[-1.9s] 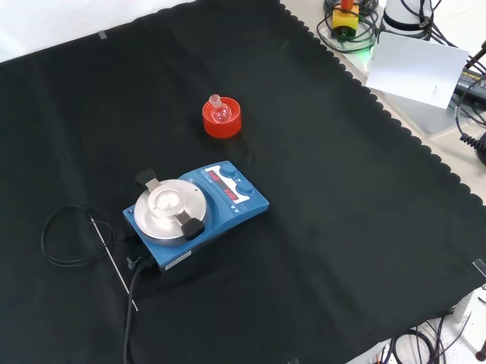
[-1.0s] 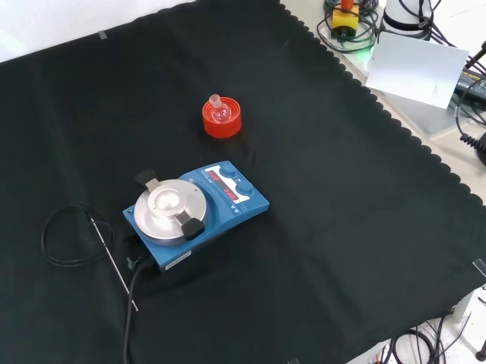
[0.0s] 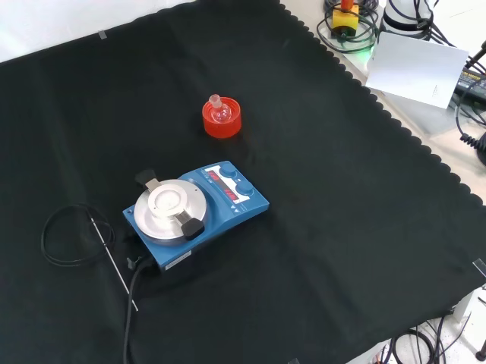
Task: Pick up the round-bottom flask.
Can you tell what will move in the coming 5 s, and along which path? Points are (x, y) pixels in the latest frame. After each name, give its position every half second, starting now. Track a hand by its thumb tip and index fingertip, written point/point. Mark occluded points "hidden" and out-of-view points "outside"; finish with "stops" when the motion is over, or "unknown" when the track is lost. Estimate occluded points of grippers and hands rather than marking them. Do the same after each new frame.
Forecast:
white five-fingered robot hand: outside outside (218, 41)/(175, 33) (226, 66)/(182, 61) (228, 82)/(186, 78) (228, 94)/(187, 92) (224, 100)/(187, 99) (225, 102)/(191, 102) (229, 104)/(198, 104) stops

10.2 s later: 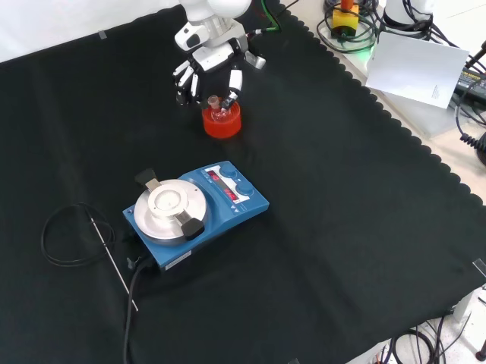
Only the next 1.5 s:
glass round-bottom flask: (219, 111) (218, 108) (215, 99) (216, 91)
white five-fingered robot hand: (223, 108)/(204, 107) (226, 106)/(206, 102) (225, 96)/(203, 91) (226, 88)/(201, 82)

